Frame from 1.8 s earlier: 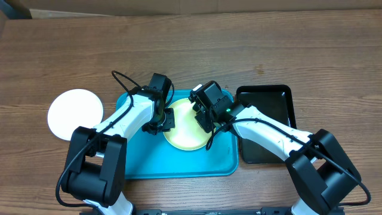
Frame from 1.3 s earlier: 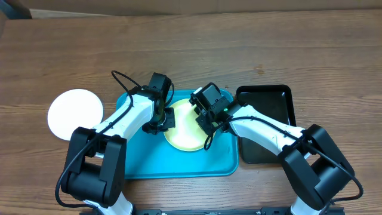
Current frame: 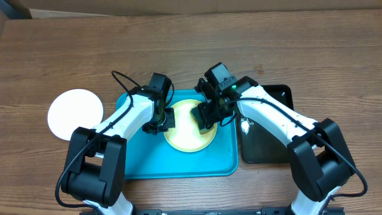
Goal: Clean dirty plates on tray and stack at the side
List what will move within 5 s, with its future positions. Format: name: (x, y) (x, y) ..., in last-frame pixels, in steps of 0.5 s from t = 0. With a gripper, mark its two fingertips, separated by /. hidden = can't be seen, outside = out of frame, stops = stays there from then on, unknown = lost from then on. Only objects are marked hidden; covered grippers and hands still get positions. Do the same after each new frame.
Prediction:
yellow plate: (190, 125) (190, 126) (190, 126) (190, 126) (190, 126) (190, 126) (190, 126) (191, 125) (188, 124) (183, 116) (183, 111)
green and yellow sponge: (201, 119) (198, 121) (195, 123) (190, 118) (189, 130) (194, 128) (210, 116) (235, 112) (257, 121) (257, 124) (257, 124)
robot's left gripper: (165, 128)/(165, 128) (165, 128)/(165, 128) (165, 129)/(165, 129) (165, 129)/(165, 129) (165, 129)/(165, 129) (165, 129)/(165, 129) (166, 129)/(166, 128) (166, 128)/(166, 128) (165, 130)/(165, 130) (151, 112)/(151, 112) (169, 108)/(169, 108)
robot's right gripper: (203, 122)/(203, 122) (211, 130)/(211, 130) (198, 127)/(198, 127) (194, 119)/(194, 119) (191, 134)/(191, 134) (195, 133)/(196, 133) (213, 116)/(213, 116) (246, 111)/(246, 111) (256, 119)/(270, 122) (250, 119)/(278, 124) (250, 119)/(278, 124)

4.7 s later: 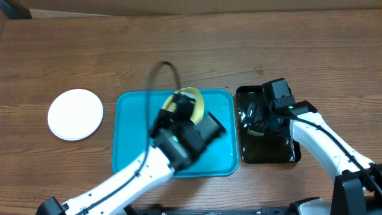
yellow plate: (182, 111) (183, 110) (186, 110) (187, 110) (105, 100) (73, 109) (74, 114) stops
robot's left gripper: (158, 111)/(158, 111) (168, 106)/(168, 106) (172, 105)/(172, 105) (170, 107)/(170, 107) (84, 106)/(84, 106) (49, 131)/(49, 131) (68, 129)/(78, 104) (115, 113)/(137, 100) (123, 112)/(146, 102) stops
robot's right gripper: (250, 119)/(278, 124) (250, 119)/(278, 124) (250, 119)/(278, 124) (250, 119)/(278, 124) (250, 120)/(278, 124) (250, 120)/(278, 124) (250, 120)/(278, 124) (250, 120)/(278, 124) (248, 116)/(276, 121) (250, 119)/(270, 124) (252, 115)/(269, 120)

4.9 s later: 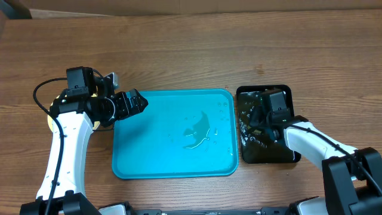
robot's right gripper: (258, 119)/(263, 120) (254, 116)/(270, 120) (253, 113)/(276, 118) (261, 114)/(269, 115) (253, 133)/(276, 136) (256, 135)/(272, 137) (249, 96)/(279, 98) (247, 88)/(278, 89) (250, 85)/(281, 86) (287, 90)/(325, 90) (328, 122)/(373, 118)

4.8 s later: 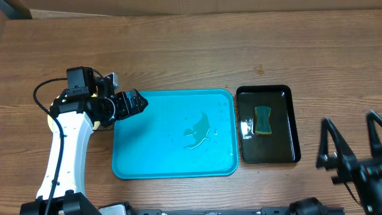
robot's left gripper: (123, 113)/(146, 102) (123, 113)/(146, 102) (123, 113)/(146, 102) (123, 113)/(146, 102) (123, 113)/(146, 102) (123, 113)/(146, 102) (123, 113)/(146, 102) (142, 106)/(170, 109) (117, 124)/(153, 133) (112, 104)/(150, 119) (99, 115)/(135, 122)
robot's right gripper: (323, 121)/(368, 115) (315, 112)/(357, 105) (286, 118)/(321, 112) (277, 123)/(308, 120) stops

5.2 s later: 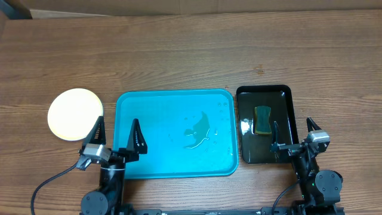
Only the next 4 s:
robot's left gripper: (101, 116)/(134, 119) (105, 129)/(132, 122) (102, 129)/(131, 123) stops

